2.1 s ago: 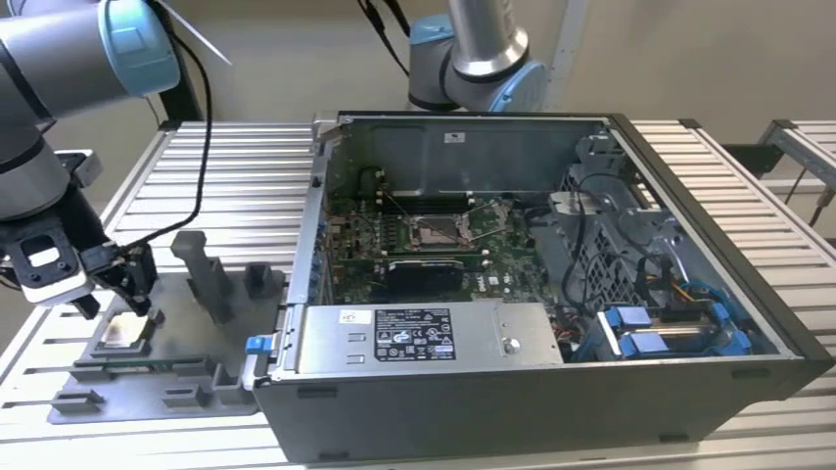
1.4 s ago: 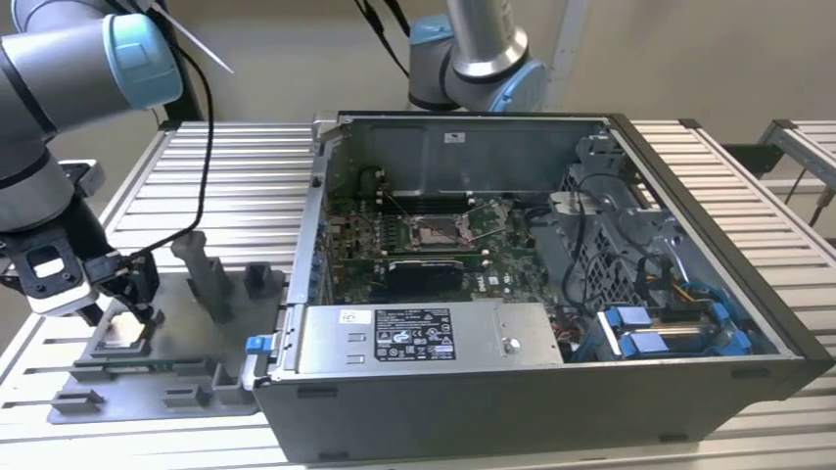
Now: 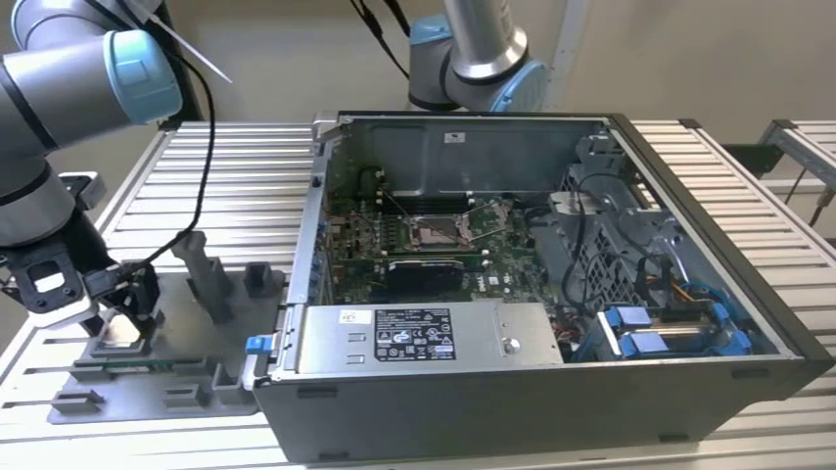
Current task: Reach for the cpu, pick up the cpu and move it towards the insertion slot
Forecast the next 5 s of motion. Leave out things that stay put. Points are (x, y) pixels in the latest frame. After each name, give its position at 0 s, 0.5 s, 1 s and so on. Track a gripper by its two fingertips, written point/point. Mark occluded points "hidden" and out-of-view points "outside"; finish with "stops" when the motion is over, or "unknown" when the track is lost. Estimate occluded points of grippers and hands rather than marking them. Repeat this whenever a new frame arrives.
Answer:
silver square CPU: (124, 330) (124, 330) (124, 330) (124, 330) (124, 330) (123, 329) (122, 328) (121, 328) (118, 324) (115, 321) (112, 318)
gripper: (151, 319)/(75, 323) (152, 320)/(76, 324) (153, 320)/(77, 324) (153, 321)/(78, 325) (153, 321)/(78, 325) (121, 329)/(121, 329) (121, 329)/(121, 329) (119, 327)/(119, 327) (116, 323)/(116, 323) (114, 320)/(114, 320) (112, 317)/(112, 317)

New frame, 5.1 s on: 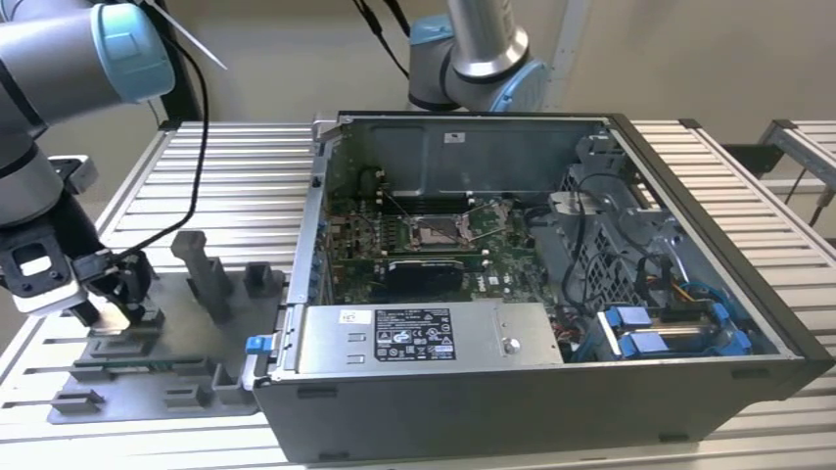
silver square CPU: (111, 317) (108, 314) (106, 311) (103, 308) (101, 305) (97, 302) (93, 298) (90, 295) (88, 291) (84, 288) (82, 284)
gripper: (111, 317)/(111, 317) (110, 314)/(110, 314) (108, 312)/(108, 312) (105, 309)/(105, 309) (102, 305)/(102, 305) (99, 301)/(99, 301) (96, 297)/(96, 297) (94, 293)/(94, 293) (91, 289)/(91, 289) (88, 286)/(88, 286) (85, 282)/(85, 282)

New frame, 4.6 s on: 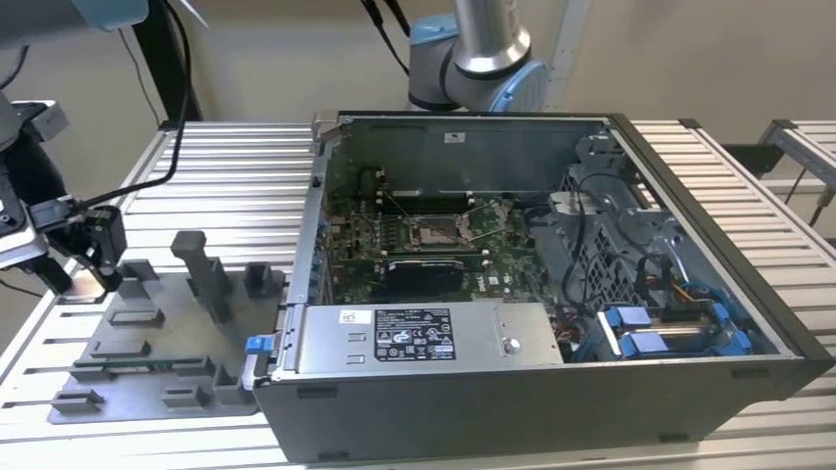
silver square CPU: (84, 287) (81, 283) (78, 279) (74, 275) (71, 272) (67, 268) (64, 265) (61, 262) (57, 258) (54, 255) (50, 251)
gripper: (87, 285)/(87, 285) (85, 281)/(85, 281) (82, 277)/(82, 277) (78, 273)/(78, 273) (75, 270)/(75, 270) (73, 266)/(73, 266) (70, 263)/(70, 263) (67, 260)/(67, 260) (65, 256)/(65, 256) (62, 253)/(62, 253) (59, 250)/(59, 250)

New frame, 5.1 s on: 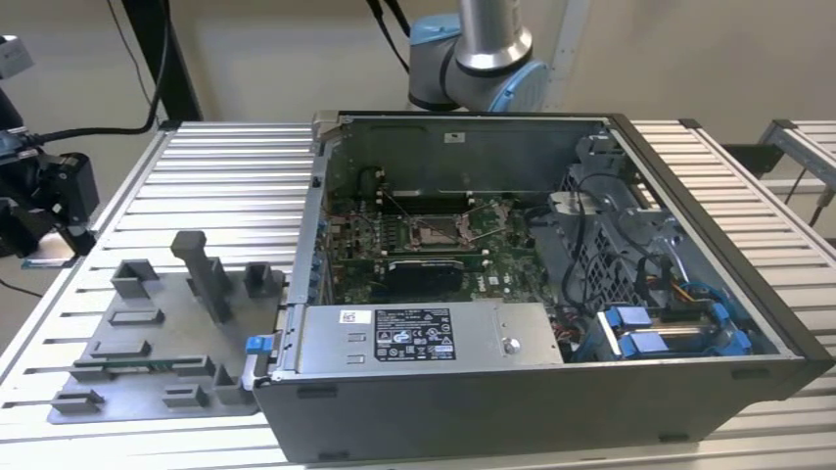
silver square CPU: (50, 251) (46, 247) (42, 243) (38, 239) (34, 235) (31, 231) (27, 227) (23, 223) (19, 218) (15, 213) (11, 208)
gripper: (59, 249)/(59, 249) (56, 246)/(56, 246) (53, 242)/(53, 242) (50, 238)/(50, 238) (47, 234)/(47, 234) (44, 230)/(44, 230) (41, 226)/(41, 226) (37, 221)/(37, 221) (34, 217)/(34, 217) (30, 212)/(30, 212) (26, 207)/(26, 207)

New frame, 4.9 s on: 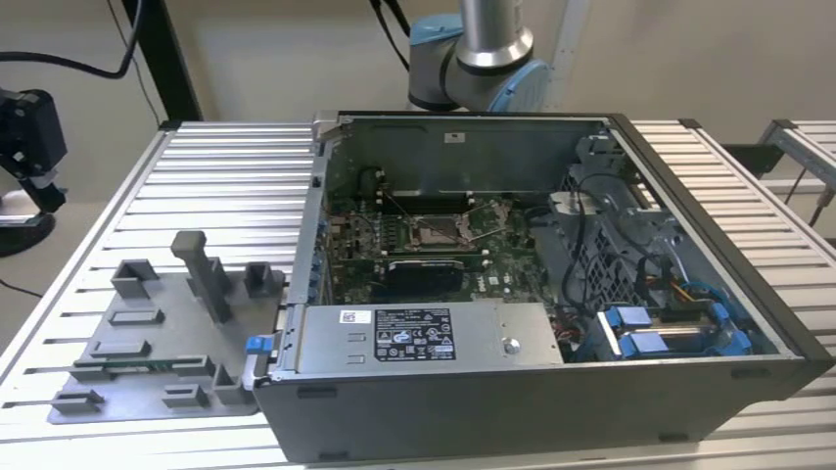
silver square CPU: (12, 209) (7, 205) (4, 198) (1, 192) stops
gripper: (27, 208)/(27, 208) (24, 204)/(24, 204) (20, 198)/(20, 198) (12, 188)/(12, 188) (8, 182)/(8, 182) stops

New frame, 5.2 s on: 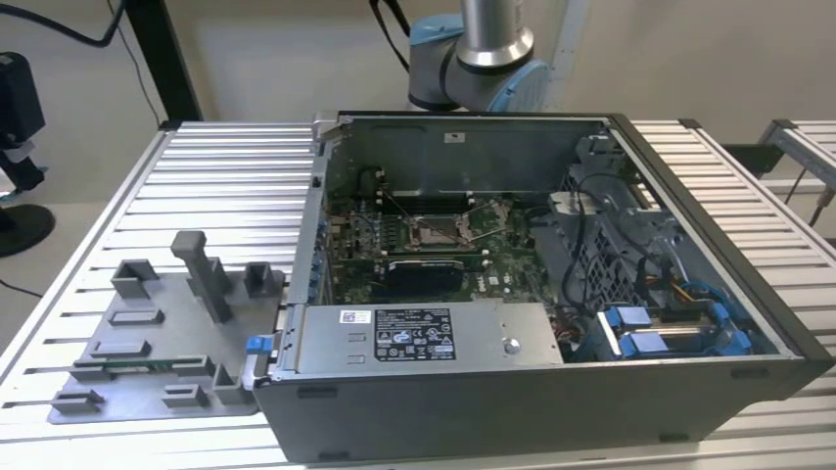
silver square CPU: (0, 187) (0, 187) (3, 186) (11, 186) (19, 185) (31, 185) (44, 185) (56, 184) (71, 184) (85, 183) (100, 183)
gripper: (4, 186)/(4, 186) (3, 186)/(3, 186) (9, 186)/(9, 186) (17, 186)/(17, 186) (29, 186)/(29, 186) (43, 186)/(43, 186) (55, 186)/(55, 186) (68, 186)/(68, 186) (82, 185)/(82, 185) (95, 185)/(95, 185) (110, 185)/(110, 185)

